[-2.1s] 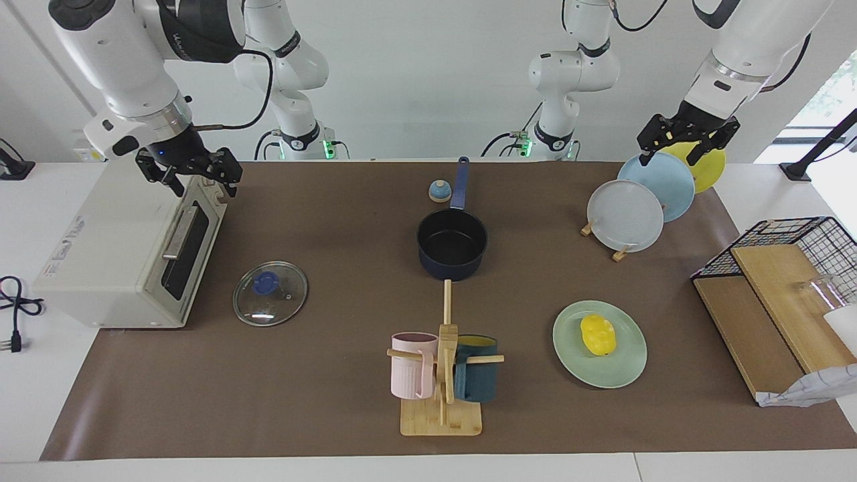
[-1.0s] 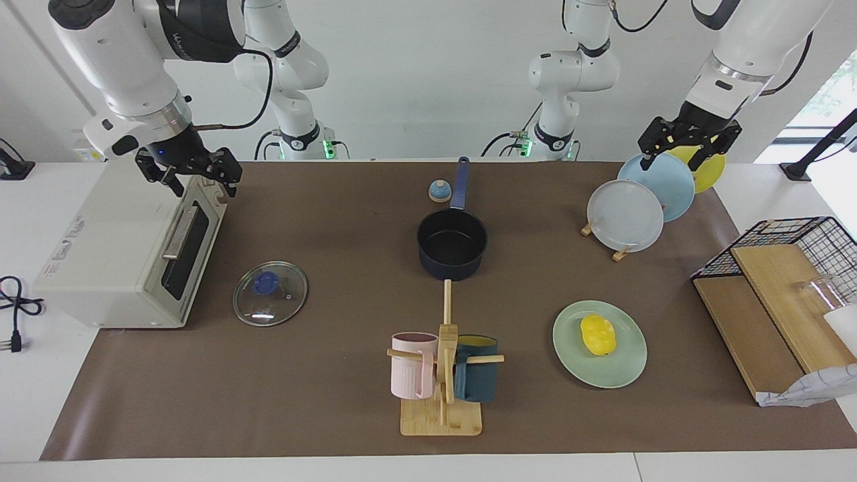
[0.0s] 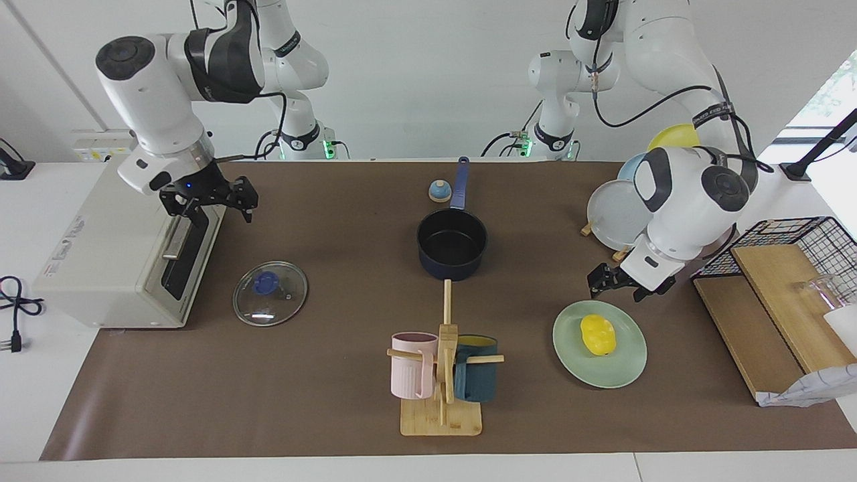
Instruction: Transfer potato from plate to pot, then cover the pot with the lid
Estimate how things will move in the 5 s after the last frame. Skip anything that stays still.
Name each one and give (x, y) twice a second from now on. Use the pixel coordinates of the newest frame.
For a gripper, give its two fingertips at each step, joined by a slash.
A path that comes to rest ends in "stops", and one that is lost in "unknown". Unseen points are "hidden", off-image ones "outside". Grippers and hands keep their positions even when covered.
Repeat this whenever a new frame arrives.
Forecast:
yellow potato: (599, 335) (599, 335) (599, 336) (600, 337) (601, 337) (599, 326) (545, 243) (489, 222) (460, 240) (455, 243) (454, 246)
glass lid with blue knob: (270, 293) (270, 293) (270, 293) (270, 293) (270, 293) (271, 293) (274, 290) (289, 282) (345, 263) (377, 252) (375, 253)
robot's left gripper: (592, 305)/(632, 309) (587, 319)/(627, 324) (581, 329)/(620, 334) (582, 334)/(622, 339) (584, 337)/(619, 341) (593, 334)/(621, 337) (528, 239)/(556, 240) (457, 225)/(482, 226) (447, 241)/(471, 242) (442, 244)/(465, 246) (442, 248)/(465, 250)
robot's right gripper: (216, 247)/(260, 241) (254, 280)/(294, 272) (247, 290)/(286, 279) (247, 293)/(285, 280) (246, 295)/(283, 282) (252, 293)/(287, 281) (259, 291)/(285, 282) (278, 280)/(305, 271) (333, 260)/(360, 253) (363, 248)/(391, 243) (362, 249)/(389, 244)

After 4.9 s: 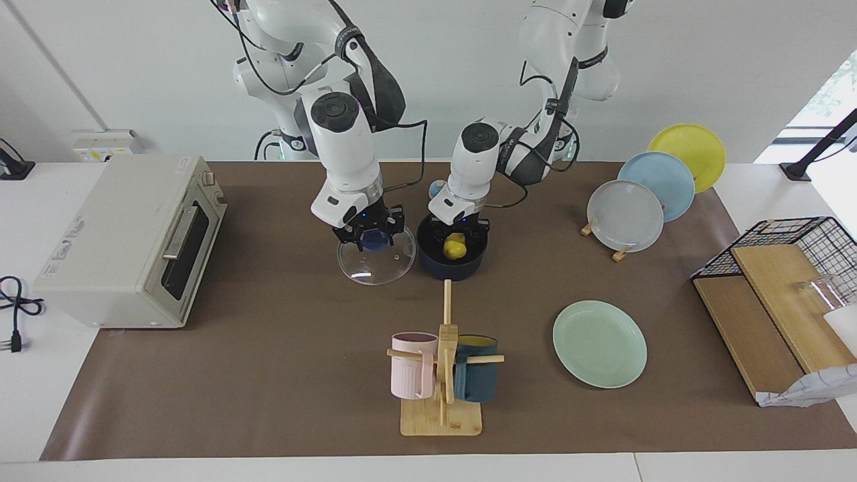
glass lid with blue knob: (375, 253) (375, 253) (391, 248) (436, 235) (455, 232) stops
robot's left gripper: (442, 248)/(464, 249) (438, 247)/(469, 249) (464, 232)/(502, 233) (589, 211)/(631, 212) (645, 187)/(689, 189) (639, 168)/(684, 170) (631, 169)/(675, 172) (657, 167)/(699, 164) (652, 175)/(696, 174) stops
robot's right gripper: (362, 249)/(389, 244) (362, 249)/(389, 244) (377, 245)/(404, 240) (431, 227)/(457, 223) (445, 228)/(470, 225) (442, 233)/(467, 229) (442, 233)/(467, 230) (428, 234)/(466, 230) (368, 231)/(413, 228) (244, 193)/(294, 195) (227, 184)/(275, 187)

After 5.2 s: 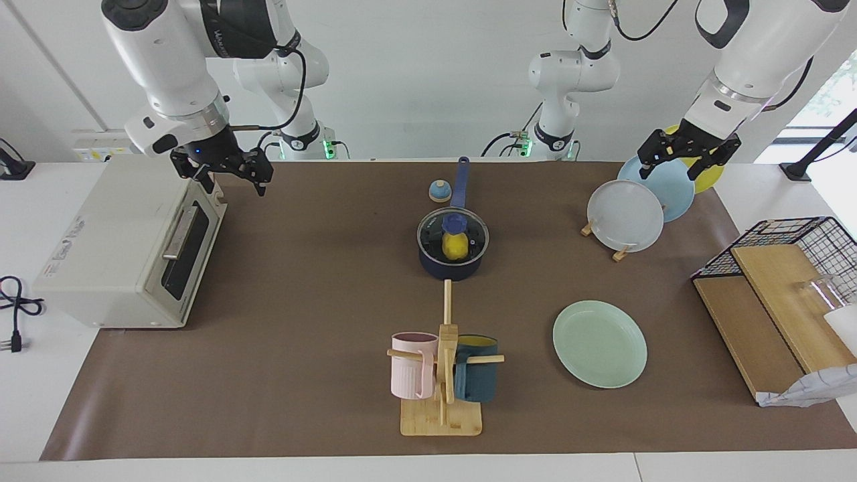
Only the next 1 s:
robot's right gripper: (212, 190)/(260, 192) (204, 187)/(251, 190) (192, 187)/(240, 189)

